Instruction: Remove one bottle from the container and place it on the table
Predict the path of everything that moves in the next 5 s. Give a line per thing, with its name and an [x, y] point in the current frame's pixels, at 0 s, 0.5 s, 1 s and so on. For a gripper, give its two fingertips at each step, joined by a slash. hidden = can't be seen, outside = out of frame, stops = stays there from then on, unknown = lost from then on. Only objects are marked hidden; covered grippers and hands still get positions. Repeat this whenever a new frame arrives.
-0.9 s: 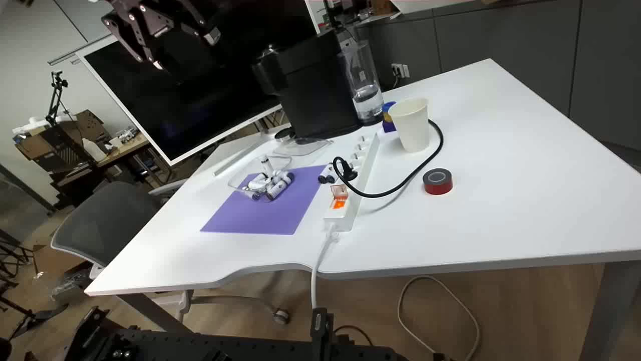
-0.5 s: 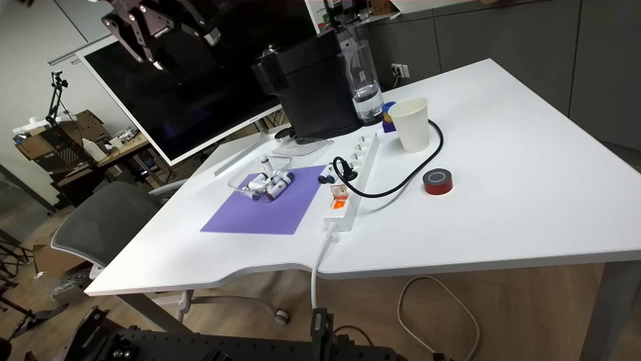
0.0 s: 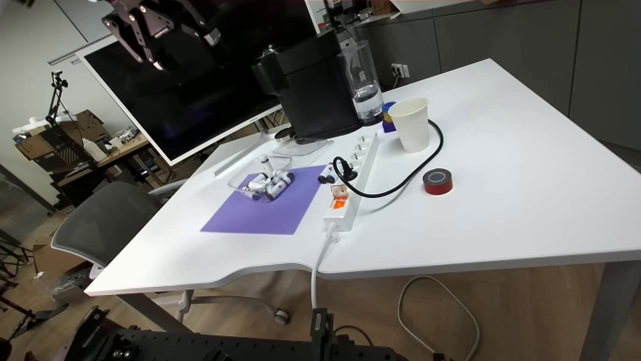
small white bottle with dark cap: [266, 165] [266, 165] [266, 165] [266, 165] [266, 165] [266, 165] [266, 165] [266, 165] [266, 165] [265, 163] [254, 148]
gripper: [225, 61]/[186, 78] [241, 88]/[206, 102] [253, 106]/[223, 120] [258, 130]/[231, 141] [264, 143]/[241, 152] [266, 142]/[243, 152] [277, 150]/[255, 159] [274, 154]/[253, 163] [272, 159]/[262, 163] [267, 158]/[261, 160] [254, 140]/[247, 143]

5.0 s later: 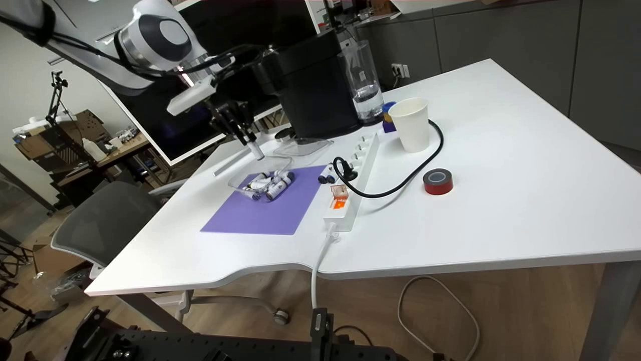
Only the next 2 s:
small white bottle with dark cap: [254, 148] [272, 152] [290, 155] [292, 173] [292, 177]
gripper: [254, 140]/[247, 143] [265, 127]/[257, 130] [291, 143]/[283, 146] [294, 164]/[287, 166] [295, 172]/[286, 174]

